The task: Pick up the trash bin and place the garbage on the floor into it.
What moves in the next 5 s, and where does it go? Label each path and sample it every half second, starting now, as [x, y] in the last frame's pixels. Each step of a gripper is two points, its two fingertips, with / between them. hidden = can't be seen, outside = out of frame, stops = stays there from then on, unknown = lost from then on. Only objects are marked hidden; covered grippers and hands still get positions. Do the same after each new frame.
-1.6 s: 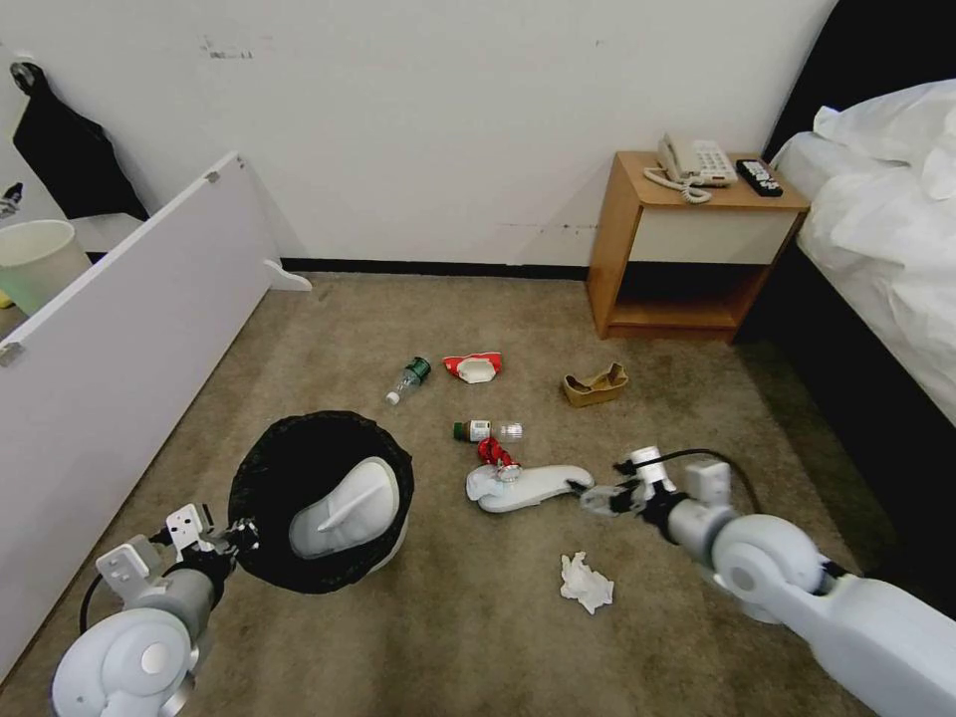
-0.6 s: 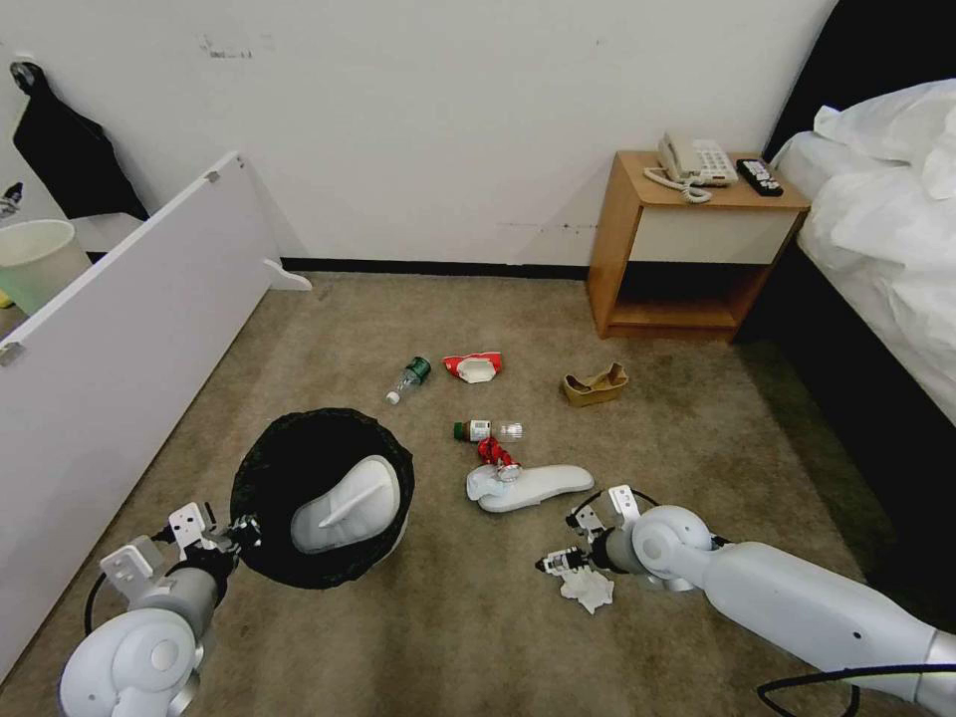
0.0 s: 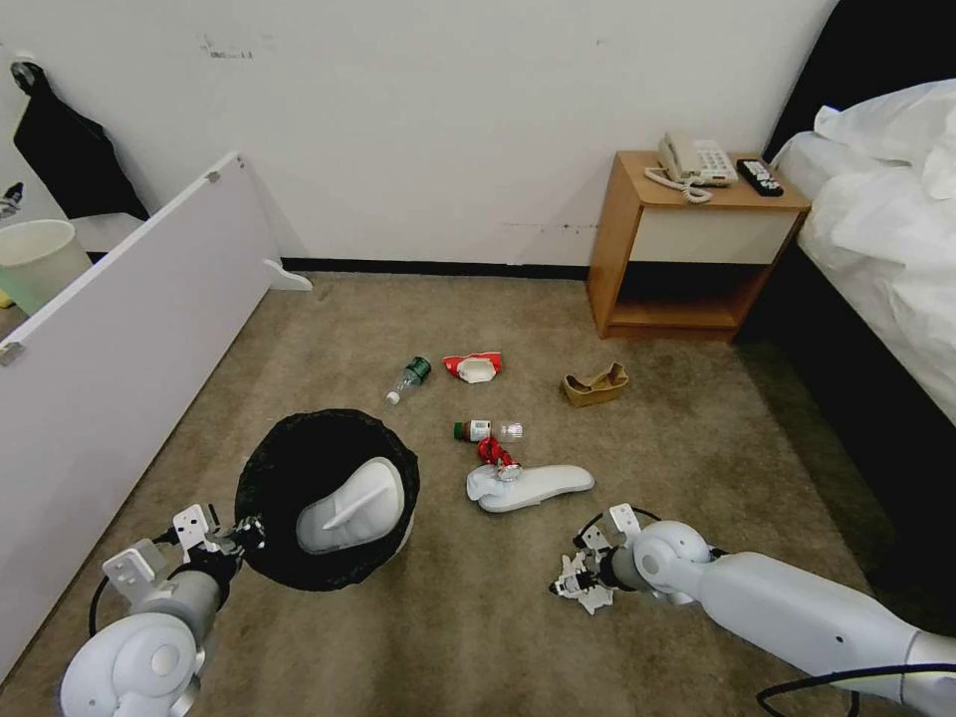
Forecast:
trash bin with black liner: [327, 500] [324, 503] [322, 506] [321, 508] [324, 508] [325, 508] [325, 508] [329, 509] [329, 511] [333, 511] [358, 521]
crumpled white tissue: [586, 583] [587, 582] [589, 581] [590, 581] [591, 581] [589, 583] [586, 585] [583, 586] [583, 583] [590, 571] [607, 491]
white slipper: [353, 508] [350, 511] [347, 513] [346, 515] [350, 514] [350, 515] [351, 515] [353, 517] [354, 518] [357, 518] [380, 529]
robot's left gripper: [262, 511]/[263, 511] [258, 517]/[259, 516] [257, 521]/[258, 520] [253, 520]/[254, 520] [258, 519]/[259, 518] [255, 518]/[256, 517] [260, 518]/[261, 517] [264, 520]/[265, 519] [264, 521]/[265, 520] [268, 521]/[269, 520] [280, 522]/[281, 521]
robot's right gripper: [595, 571]/[551, 585] [608, 576]/[565, 589] [609, 570]/[566, 584] [605, 566]/[563, 581] [608, 570]/[565, 583] [604, 576]/[563, 589] [595, 588]/[564, 598] [593, 588]/[560, 598] [580, 587]/[572, 589] [584, 578]/[583, 578] [614, 526]/[613, 526]

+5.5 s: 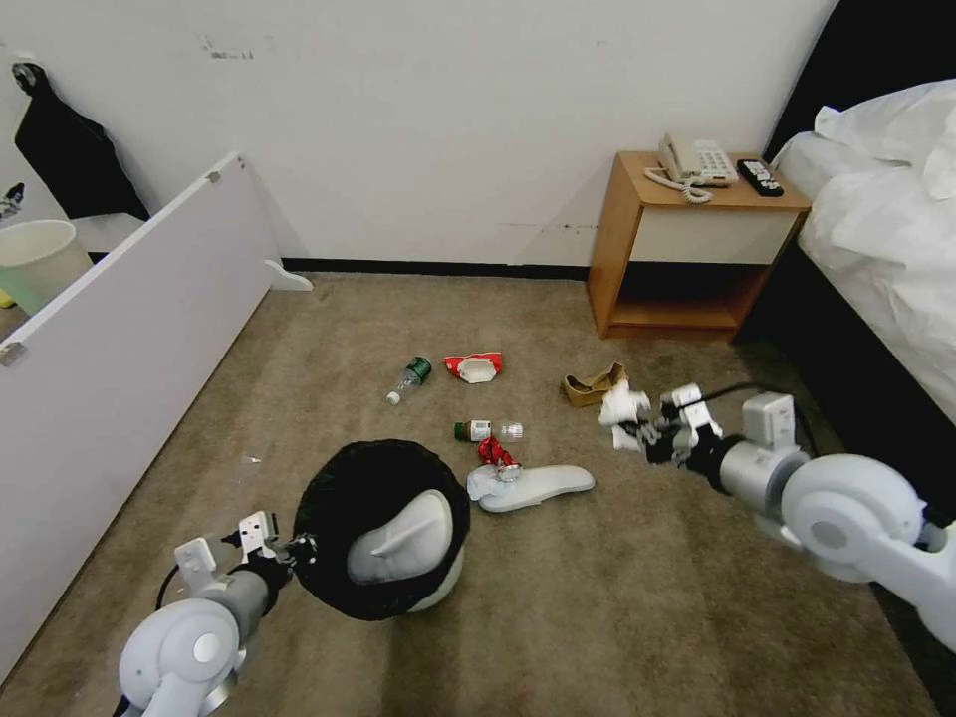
trash bin with black liner: [382, 530] [438, 535] [477, 517] [491, 504] [482, 499] [472, 493] [469, 493] [469, 497] [468, 498] [461, 499] [428, 500]
crumpled white tissue: [624, 412] [596, 357] [554, 363] [492, 378] [445, 403] [441, 425] [456, 447] [456, 447] [437, 518] [432, 525] [404, 523]
white slipper: [403, 539] [456, 545] [494, 528] [508, 514] [500, 508] [491, 506] [488, 508] [487, 512] [487, 514] [481, 515] [452, 512]
robot's left gripper: [318, 532]/[319, 531] [370, 533]/[371, 533] [414, 508]/[415, 508] [426, 499]/[427, 498] [421, 495]/[422, 494] [411, 488]/[412, 487] [408, 491]/[409, 491] [408, 495]/[409, 495] [409, 496]/[410, 496] [404, 498]/[405, 497] [375, 499]/[376, 498]
robot's right gripper: [621, 418]/[621, 418] [597, 365]/[596, 365] [568, 377]/[568, 377] [481, 385]/[481, 385] [439, 411]/[439, 412] [434, 430]/[434, 430] [457, 455]/[456, 455] [468, 448]/[449, 466] [481, 445]/[442, 482] [487, 445]/[446, 482] [525, 407]/[481, 441]

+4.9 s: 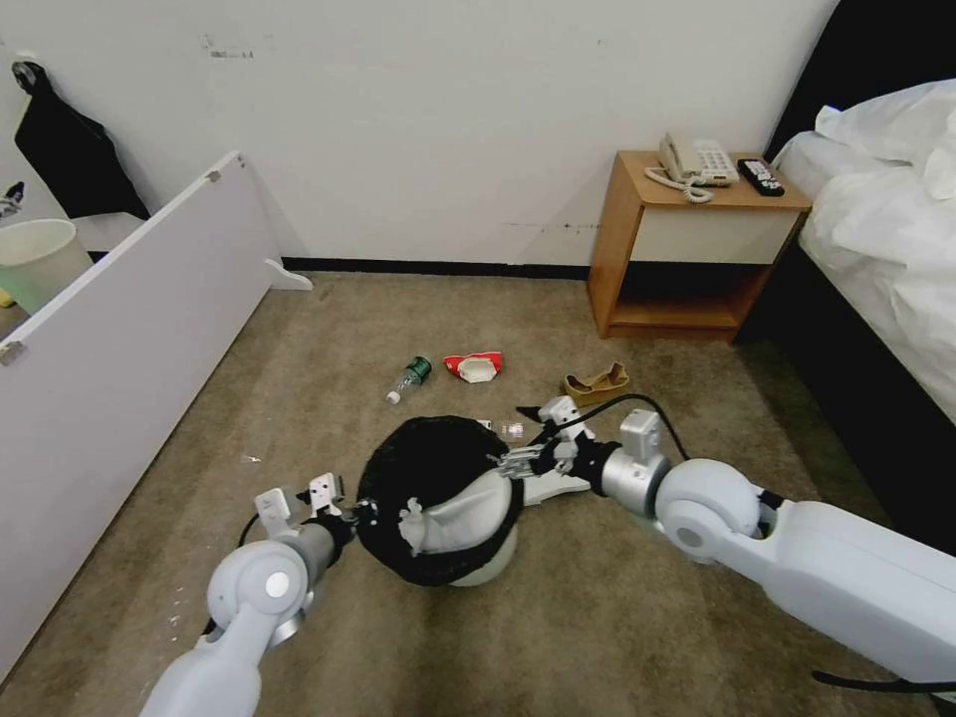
trash bin with black liner: [441, 502] [377, 498] [337, 500] [329, 499] stops
crumpled white tissue: [415, 526] [357, 523] [316, 528] [305, 526] [295, 524] [294, 522] [298, 520] stops
shiny red wrapper: hidden [497, 457] [497, 457] [497, 457] [497, 457] [497, 457] [497, 457] [497, 459] [497, 462] [500, 488] [503, 515]
white slipper: [465, 514] [405, 510] [368, 512] stops
robot's left gripper: [388, 501]/[389, 501] [318, 489]/[319, 489] [269, 503]/[271, 503] [259, 505]/[260, 504] [238, 499]/[239, 498] [246, 486]/[247, 486] [245, 487]/[246, 487] [249, 490]/[250, 489] stops
robot's right gripper: [510, 413]/[468, 449] [587, 385]/[539, 413] [587, 355]/[536, 382] [657, 333]/[596, 363] [674, 331]/[606, 366] [710, 352]/[636, 392] [705, 357]/[632, 395] [705, 366]/[634, 404] [704, 372]/[634, 408] [700, 376]/[631, 412] [697, 380]/[629, 417]

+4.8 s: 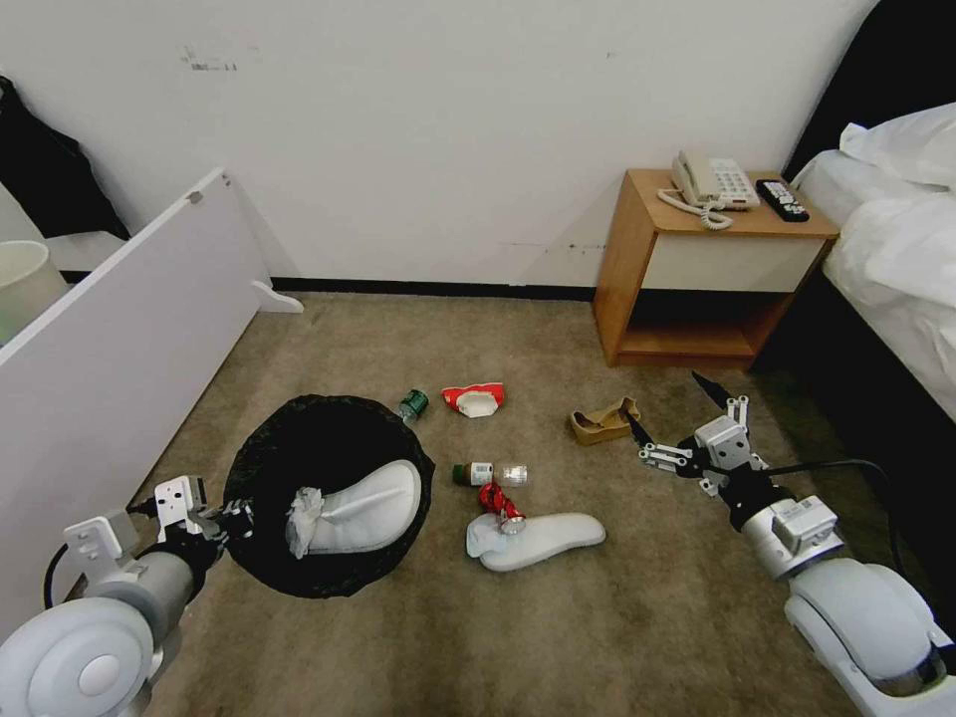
trash bin with black liner: [329, 496] [323, 496] [317, 497] [309, 497] [305, 499] [323, 496] stops
crumpled white tissue: [305, 521] [299, 522] [293, 523] [285, 524] [279, 526] [300, 520] stops
shiny red wrapper: [502, 506] [504, 529] [505, 551] [506, 569] stops
white slipper: [363, 511] [357, 511] [351, 511] [344, 511] [339, 511] [356, 508] stops
robot's left gripper: [253, 494]/[255, 494] [252, 495]/[253, 495] [251, 496]/[252, 495] [234, 498]/[235, 498] [224, 502]/[226, 502] [248, 498]/[249, 497] stops
robot's right gripper: [699, 378]/[630, 414] [694, 380]/[626, 417] [685, 385]/[619, 424] [651, 393]/[591, 430] [590, 404]/[539, 429] [568, 475]/[520, 488] [518, 509]/[470, 515] [522, 555]/[474, 556] [538, 553]/[491, 553] [543, 560]/[496, 559] [549, 559]/[503, 558]

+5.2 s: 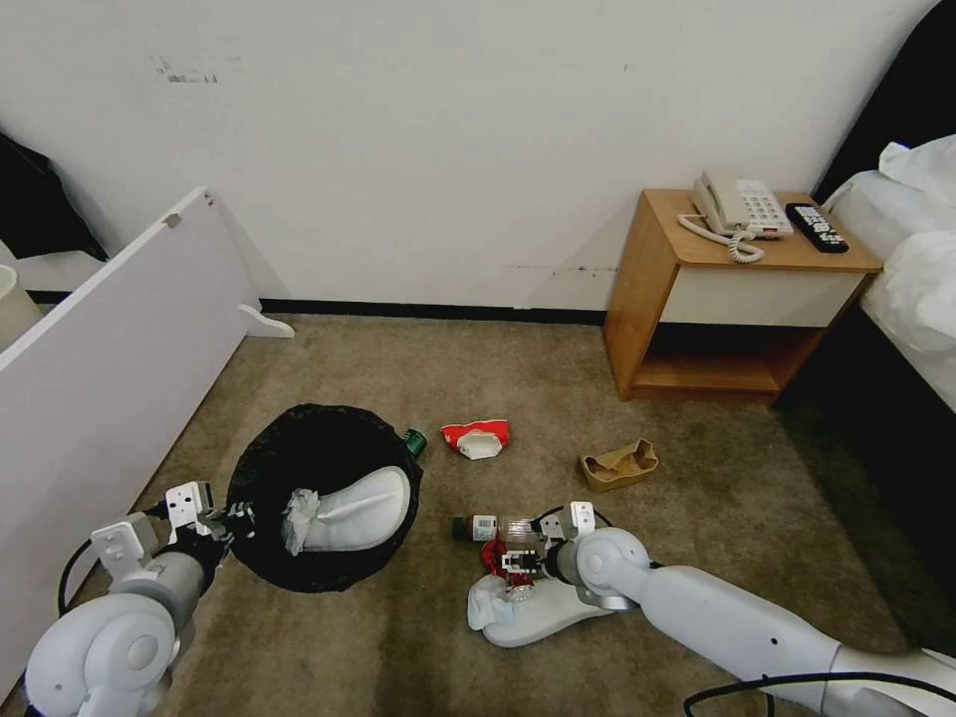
trash bin with black liner: [324, 497] [321, 499] [320, 500] [320, 501] [320, 501] [321, 502] [326, 503] [341, 508] [382, 527] [420, 539] [426, 536]
crumpled white tissue: [300, 521] [297, 523] [296, 524] [296, 524] [296, 524] [297, 524] [302, 525] [318, 532] [360, 551] [399, 563] [406, 560]
shiny red wrapper: [506, 569] [506, 569] [506, 569] [506, 569] [505, 569] [508, 564] [524, 541] [532, 506] [547, 457] [524, 390] [445, 391]
white slipper: [354, 512] [350, 514] [350, 514] [349, 514] [348, 515] [349, 516] [355, 518] [369, 524] [411, 544] [448, 556] [454, 550]
robot's left gripper: [253, 496]/[254, 495] [249, 498]/[250, 498] [248, 499]/[250, 498] [247, 500]/[248, 499] [247, 500]/[249, 500] [248, 499]/[249, 499] [254, 500]/[255, 499] [271, 504]/[272, 504] [310, 521]/[311, 520] [348, 531]/[349, 531] [367, 533]/[368, 533]
robot's right gripper: [547, 559]/[501, 558] [537, 563]/[490, 563] [529, 566]/[483, 567] [516, 568]/[470, 571] [510, 568]/[483, 569] [501, 568]/[491, 568] [520, 542]/[511, 542] [526, 502]/[516, 503] [538, 455]/[528, 457] [522, 386]/[512, 389] [432, 346]/[421, 354]

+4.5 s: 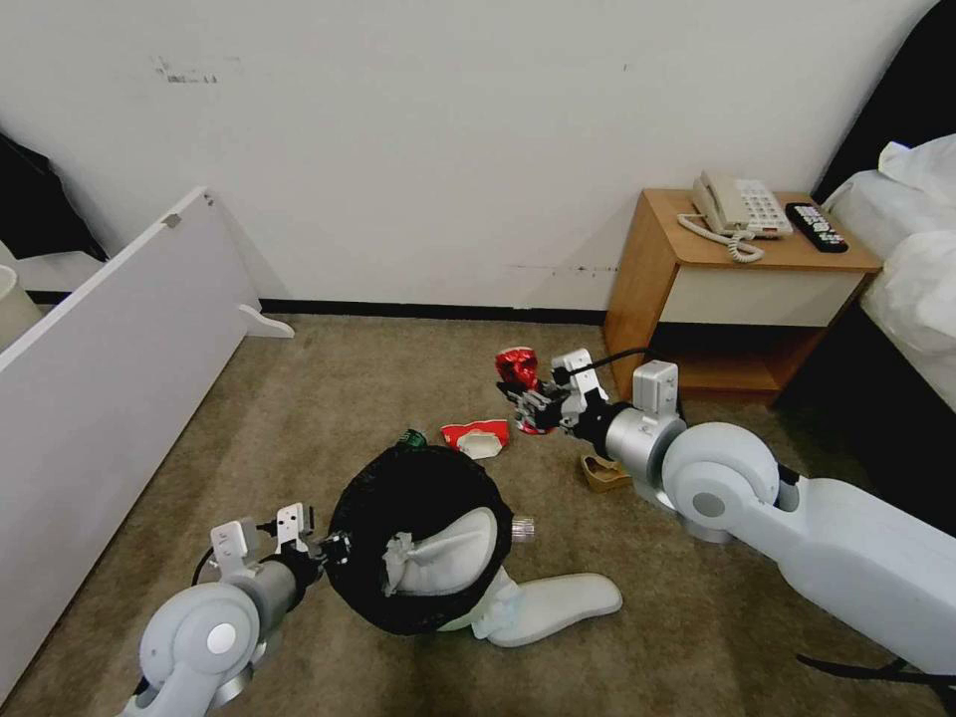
trash bin with black liner: [420, 539] [426, 536] [432, 533] [429, 528] [426, 523] [423, 518] [421, 518] [419, 518] [415, 518] [398, 514] [393, 512]
crumpled white tissue: [399, 563] [406, 560] [412, 557] [409, 555] [406, 553] [403, 551] [402, 552] [400, 552] [397, 553] [382, 550] [378, 549]
shiny red wrapper: [524, 390] [445, 391] [366, 391] [375, 417] [384, 443] [393, 469] [390, 486] [387, 502] [384, 511] [373, 510] [370, 508]
white slipper: [448, 556] [454, 550] [460, 544] [456, 542] [451, 540] [447, 538] [446, 538] [444, 538] [441, 538] [425, 528] [421, 525]
robot's left gripper: [348, 531]/[349, 531] [367, 533]/[368, 533] [367, 530]/[368, 530] [358, 523]/[359, 522] [352, 524]/[353, 523] [356, 524]/[357, 524] [357, 525]/[358, 524] [354, 524]/[355, 524] [350, 526]/[351, 525] [338, 528]/[339, 528] [330, 523]/[330, 522]
robot's right gripper: [522, 386]/[512, 389] [432, 346]/[421, 354] [352, 379]/[341, 390] [354, 419]/[344, 430] [369, 448]/[359, 459] [386, 464]/[377, 474] [394, 461]/[375, 482] [406, 450]/[364, 498] [402, 435]/[356, 487] [415, 361]/[367, 419] [552, 396]/[514, 458]

